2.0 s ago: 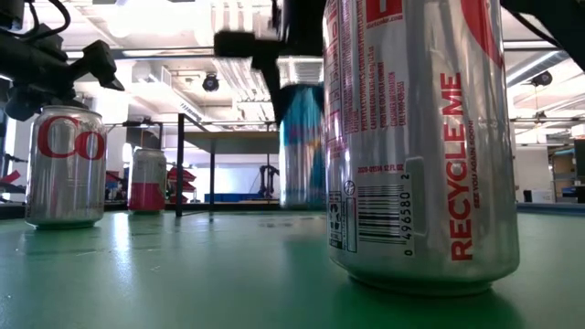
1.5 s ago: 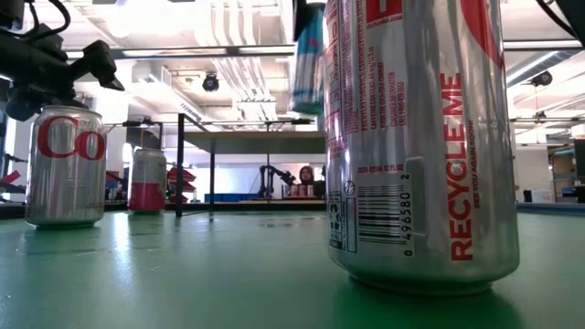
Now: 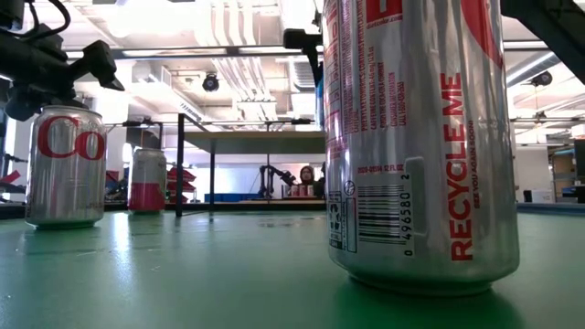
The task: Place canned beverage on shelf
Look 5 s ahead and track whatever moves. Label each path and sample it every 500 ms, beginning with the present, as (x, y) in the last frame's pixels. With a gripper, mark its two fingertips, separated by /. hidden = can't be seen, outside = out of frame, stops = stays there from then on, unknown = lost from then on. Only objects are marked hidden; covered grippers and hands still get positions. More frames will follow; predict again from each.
robot's right gripper: (319, 89)/(344, 92) (320, 89)/(345, 92) (321, 89)/(346, 92) (321, 91)/(347, 93) (316, 91)/(346, 94) (314, 90)/(348, 93) (307, 79)/(346, 85) (305, 58)/(359, 72) (380, 28)/(476, 47) outside/(466, 22) outside/(469, 0)

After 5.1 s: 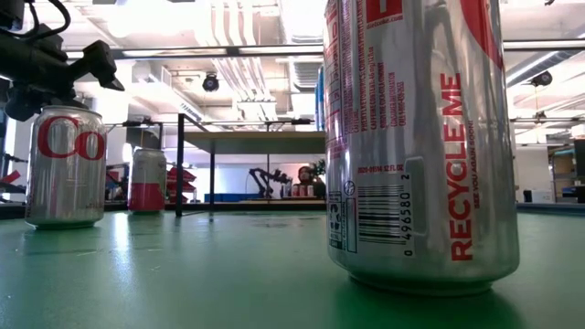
silver Diet Coke can: (419, 137) (419, 137) (370, 147) (321, 158) (272, 168) (273, 169) (273, 170) stops
robot's right gripper: outside/(459, 3) outside/(451, 47) (347, 1)/(420, 70) (266, 100)/(323, 120) (247, 134)/(287, 146) (262, 143)/(298, 154) (254, 141)/(291, 152) (249, 139)/(287, 151) (248, 135)/(299, 149) (285, 68)/(324, 89) (341, 60)/(356, 91)

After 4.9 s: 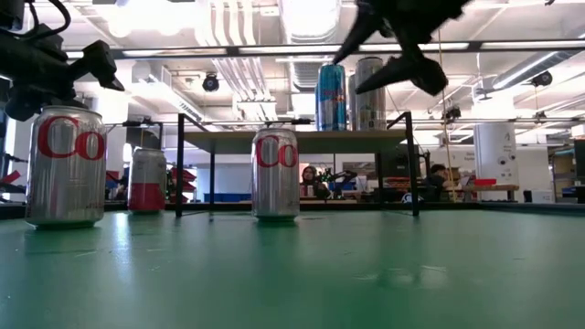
robot's left gripper: (90, 107)/(123, 88) (90, 107)/(123, 88) (90, 107)/(123, 88) (90, 107)/(123, 88) (90, 107)/(123, 88) (90, 107)/(123, 88) (90, 107)/(123, 88) (90, 107)/(123, 88) (90, 107)/(123, 88) (107, 100)/(133, 74) (137, 93)/(159, 65)
robot's right gripper: (331, 61)/(350, 90) (386, 44)/(382, 79) (406, 79)/(402, 108) (405, 81)/(402, 102) (432, 75)/(427, 95) (452, 88)/(449, 107) (452, 92)/(450, 110) stops

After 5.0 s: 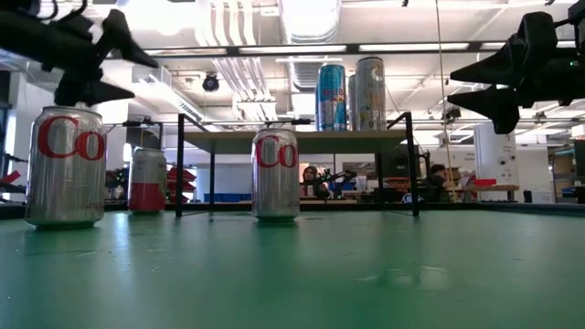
pink and white Spindrift can: (147, 181) (147, 181) (147, 181) (147, 181) (147, 181) (145, 181) (153, 171) (137, 171) (136, 176) (133, 161) (151, 159)
robot's left gripper: (137, 93)/(159, 65) (117, 95)/(161, 83) (105, 94)/(154, 92) (122, 135)/(167, 133) (130, 157)/(172, 158) (135, 170)/(165, 168) (137, 163)/(164, 158) (128, 163)/(140, 156) (121, 169)/(130, 160) (122, 148)/(132, 137) (143, 144)/(151, 131)

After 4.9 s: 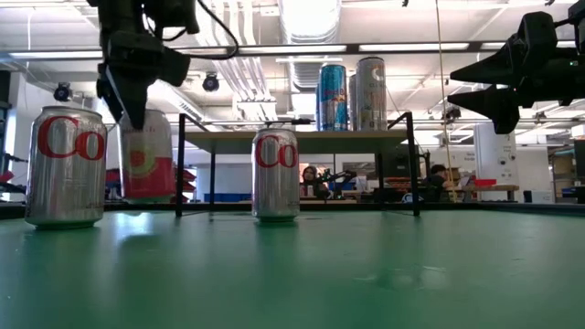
pink and white Spindrift can: (145, 156) (174, 170) (193, 173) (198, 174) (198, 175) (200, 175) (202, 175) (206, 175) (206, 175) (205, 157) (207, 95)
robot's left gripper: (135, 142)/(143, 130) (163, 156)/(170, 146) (185, 155)/(193, 143) (185, 159)/(198, 149) (179, 161)/(208, 151) (181, 143)/(232, 137) (170, 165)/(229, 167) (181, 172)/(240, 174) (172, 175)/(228, 176) (184, 167)/(225, 170) (197, 83)/(233, 81)

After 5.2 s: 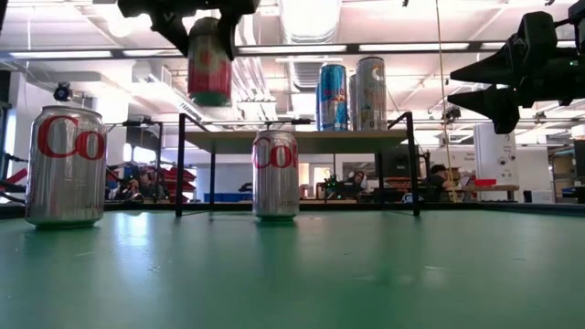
pink and white Spindrift can: (209, 62) (234, 80) (237, 95) (240, 110) (236, 113) stops
robot's left gripper: (198, 65)/(230, 62) (225, 80)/(251, 78) (235, 107)/(259, 106) (231, 111)/(255, 109) (227, 117)/(251, 117) (219, 119)/(252, 119) (210, 100)/(247, 97) (215, 87)/(258, 75) (235, 119)/(287, 107) (253, 154)/(308, 144) (260, 157)/(311, 157)

